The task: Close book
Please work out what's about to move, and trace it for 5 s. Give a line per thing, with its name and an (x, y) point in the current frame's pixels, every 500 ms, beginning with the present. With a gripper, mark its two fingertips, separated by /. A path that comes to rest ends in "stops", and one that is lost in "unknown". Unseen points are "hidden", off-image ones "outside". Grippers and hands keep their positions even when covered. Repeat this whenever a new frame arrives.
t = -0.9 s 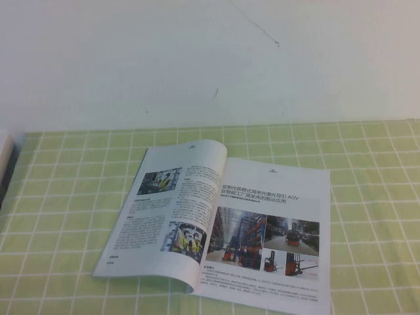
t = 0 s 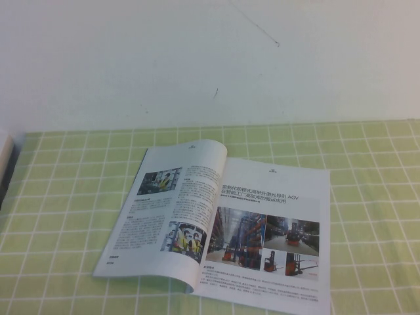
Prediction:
left gripper: outside outside outside outside outside outside outside outside (105, 172)/(103, 181) (122, 182)/(120, 191) (140, 192)/(136, 200)
right gripper: outside outside outside outside outside outside outside outside (370, 186)/(373, 196) (346, 213)/(350, 223) (323, 241)/(327, 250)

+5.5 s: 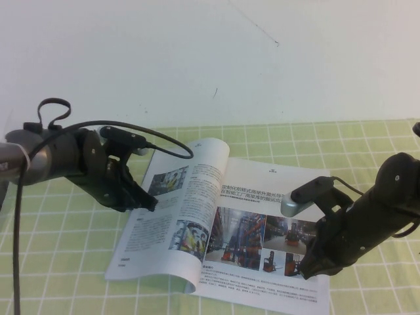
magazine with portrait cover: (224, 226) (261, 233) (264, 232) (264, 236) stops
left gripper: (157, 201)/(153, 209) (237, 220)/(233, 229) (200, 162)/(196, 173) (83, 125)/(78, 137) (44, 184)/(45, 192) (4, 244)/(12, 247) (11, 256)/(20, 258) (6, 263)/(15, 265) outside outside outside
right gripper: (299, 268)/(304, 277) (299, 268)/(304, 277) (318, 201)/(325, 209) outside outside outside outside outside outside outside outside

